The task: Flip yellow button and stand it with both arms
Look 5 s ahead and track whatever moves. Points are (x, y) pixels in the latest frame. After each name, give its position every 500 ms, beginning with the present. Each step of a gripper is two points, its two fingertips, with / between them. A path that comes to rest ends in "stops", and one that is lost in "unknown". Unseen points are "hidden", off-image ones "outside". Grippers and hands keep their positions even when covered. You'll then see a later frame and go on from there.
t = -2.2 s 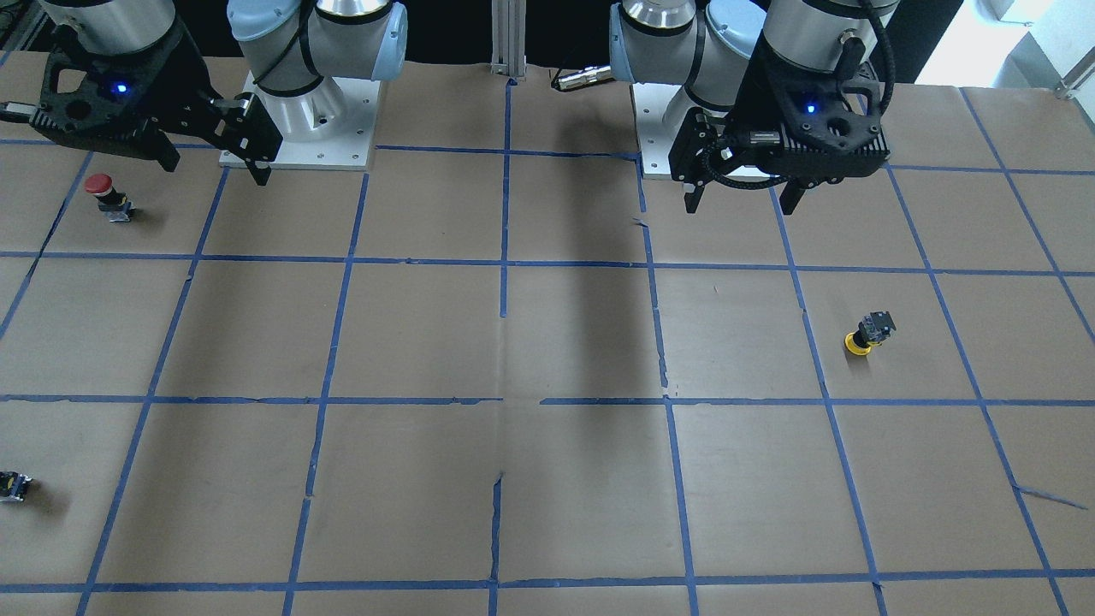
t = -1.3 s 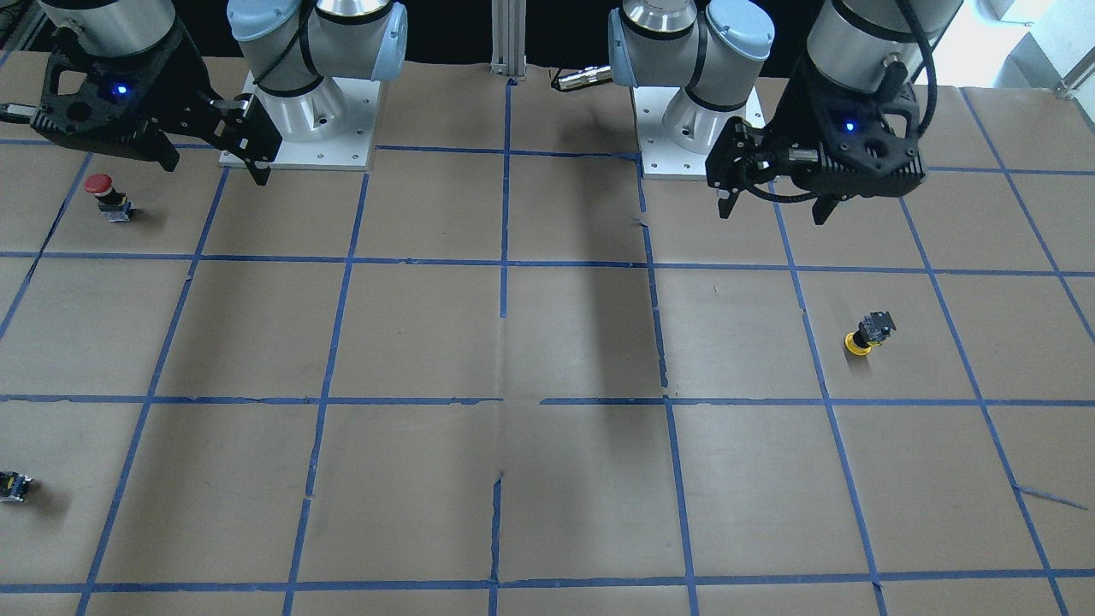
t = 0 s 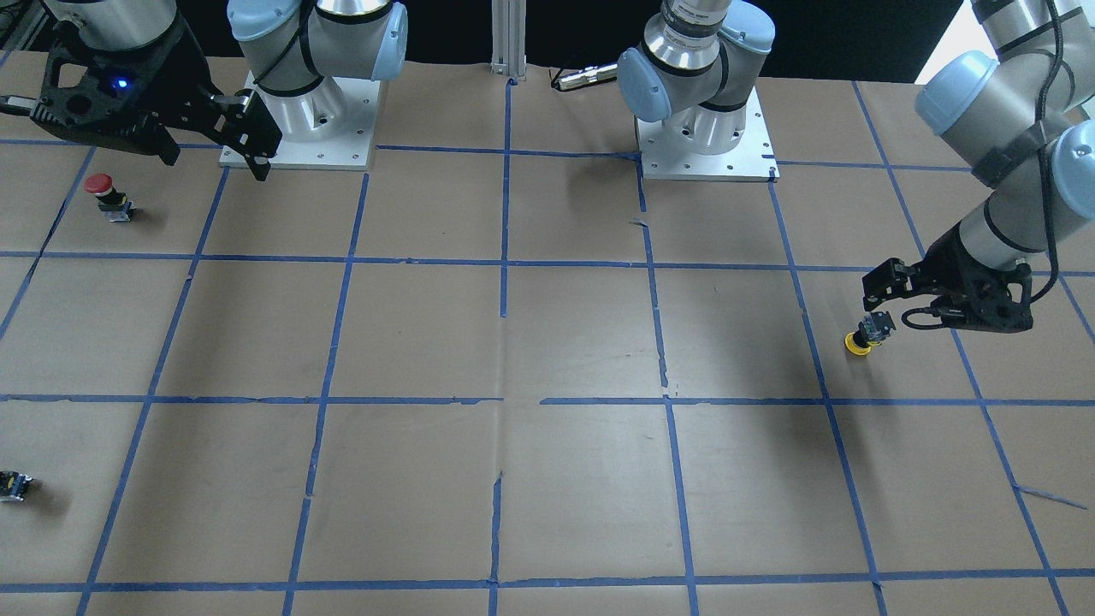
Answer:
yellow push button: (869, 334) (869, 334) (869, 334) (869, 334) (869, 334) (871, 335) (869, 338) (838, 346) (749, 350) (657, 300) (566, 250)
robot's left gripper: (927, 309)/(865, 304) (913, 318)/(858, 322) (903, 321)/(857, 326) (899, 322)/(858, 327) (897, 321)/(857, 326) (885, 323)/(864, 324) (887, 324)/(869, 326) (850, 328)/(834, 335) (753, 337)/(746, 350) (631, 298)/(632, 315) (552, 226)/(555, 247)
robot's right gripper: (261, 174)/(179, 160) (260, 182)/(196, 147) (271, 187)/(224, 143) (269, 167)/(223, 125) (258, 167)/(215, 123) (255, 170)/(213, 126) (255, 171)/(213, 126) (268, 172)/(229, 128) (261, 186)/(243, 137) (245, 200)/(240, 147) (266, 208)/(277, 151)

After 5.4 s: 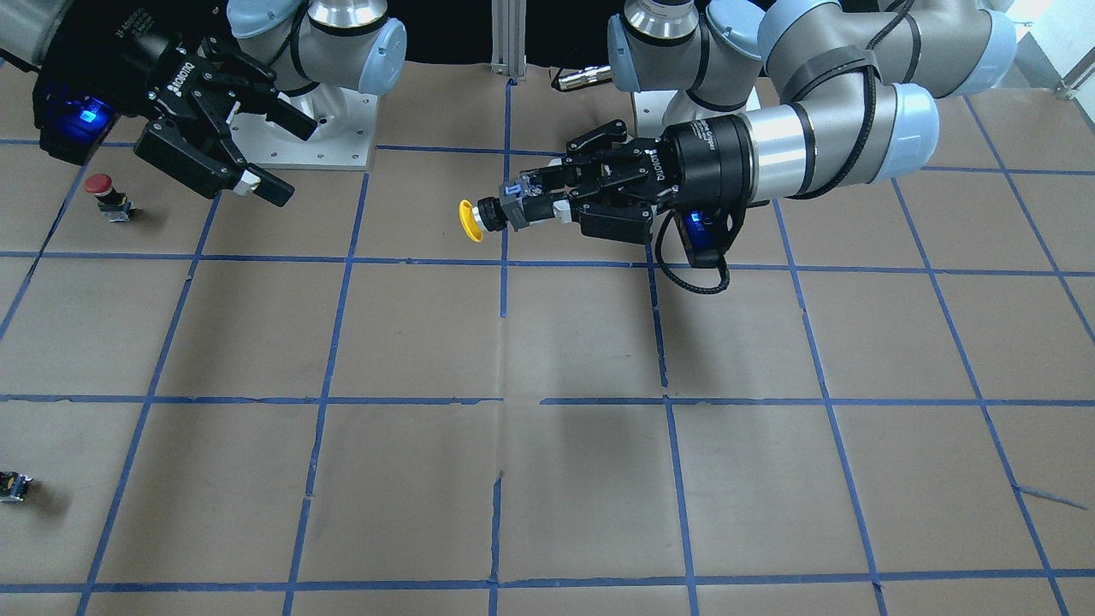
yellow push button: (496, 212) (459, 165) (436, 143) (421, 126) (419, 120) (418, 118) (417, 116) (403, 126) (358, 155) (313, 184) (258, 211)
robot's left gripper: (519, 183)/(522, 207) (484, 135)/(485, 160) (455, 108)/(453, 133) (448, 101)/(445, 126) (446, 96)/(443, 120) (445, 91)/(442, 115) (445, 93)/(442, 117) (445, 92)/(442, 117) (458, 77)/(451, 133) (465, 93)/(458, 144) (505, 166)/(498, 215)
robot's right gripper: (289, 196)/(311, 135) (342, 176)/(360, 117) (381, 159)/(392, 105) (388, 148)/(401, 92) (392, 150)/(404, 96) (393, 152)/(405, 101) (401, 145)/(408, 112) (402, 142)/(408, 116) (398, 145)/(404, 119) (312, 190)/(322, 167) (237, 223)/(227, 209)

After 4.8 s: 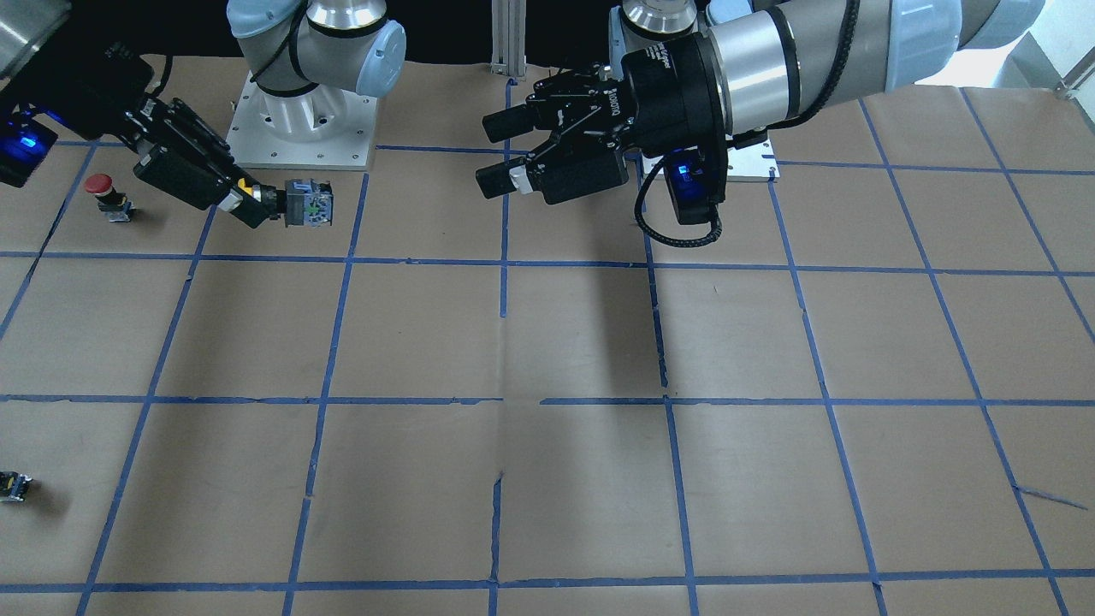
yellow push button: (286, 202) (217, 225) (148, 248) (84, 269) (67, 277) (50, 284) (37, 291) (29, 297) (22, 304) (30, 309) (41, 314)
robot's left gripper: (485, 131)/(479, 182) (542, 207)/(528, 247) (607, 230)/(569, 250) (665, 232)/(606, 240) (729, 210)/(656, 208) (748, 208)/(669, 197) stops
robot's right gripper: (266, 216)/(267, 198) (201, 229)/(179, 222) (123, 260)/(93, 256) (85, 277)/(49, 281) (65, 287)/(29, 293) (49, 301)/(20, 295) (27, 300)/(6, 284) (5, 309)/outside outside (3, 318)/outside (17, 319)/(15, 295)

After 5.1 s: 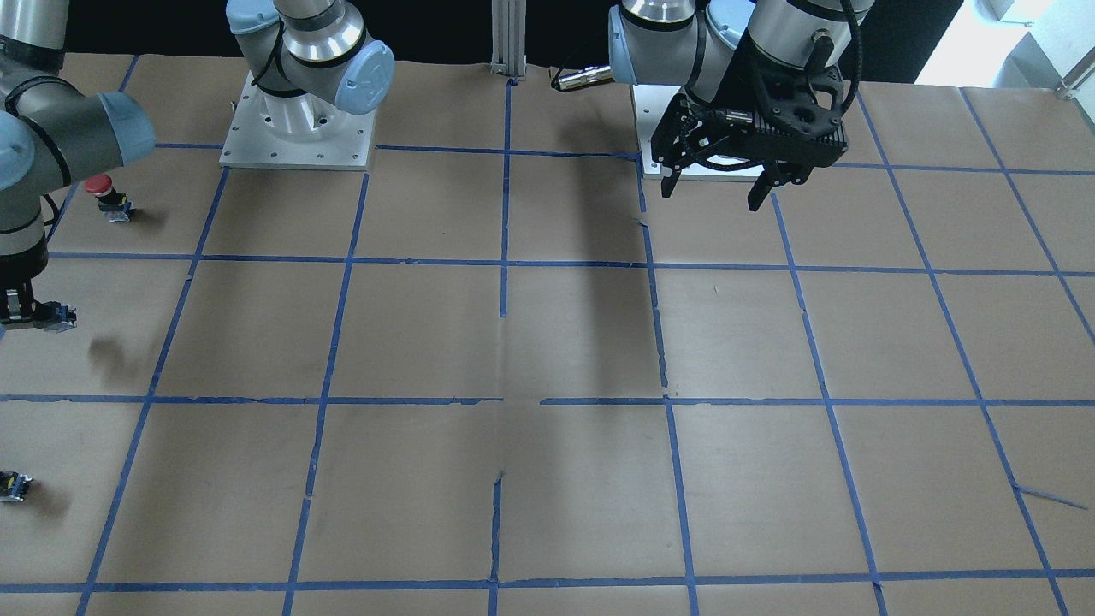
yellow push button: (43, 315) (37, 326) (35, 334) (45, 334) (54, 334) (63, 331) stops
robot's right gripper: (20, 321)/(18, 296) (24, 333)/(22, 307) (7, 346)/(6, 321) (32, 346)/(29, 320) (40, 344)/(37, 319) (47, 340)/(43, 315) (48, 344)/(40, 303) (33, 351)/(17, 294) outside (14, 329)/outside (88, 284)/(34, 234)

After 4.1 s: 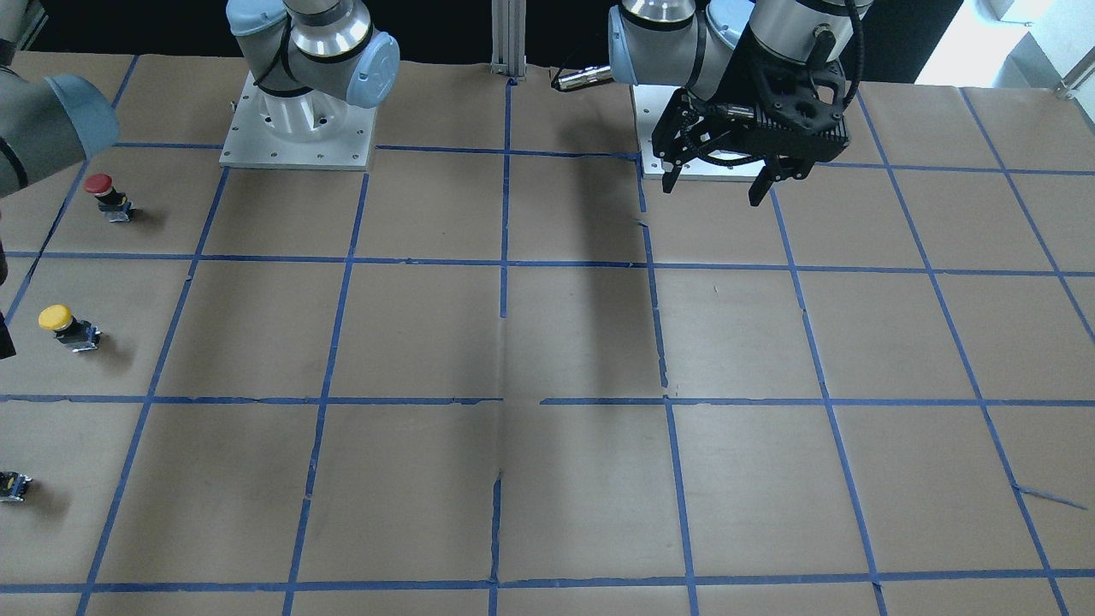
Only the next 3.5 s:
robot's right gripper: outside (21, 323)/outside (103, 279)/(47, 231) (193, 247)/(117, 219) (273, 220)/(194, 206) (298, 208)/(219, 199) (297, 203)/(218, 193) (292, 203)/(212, 192)

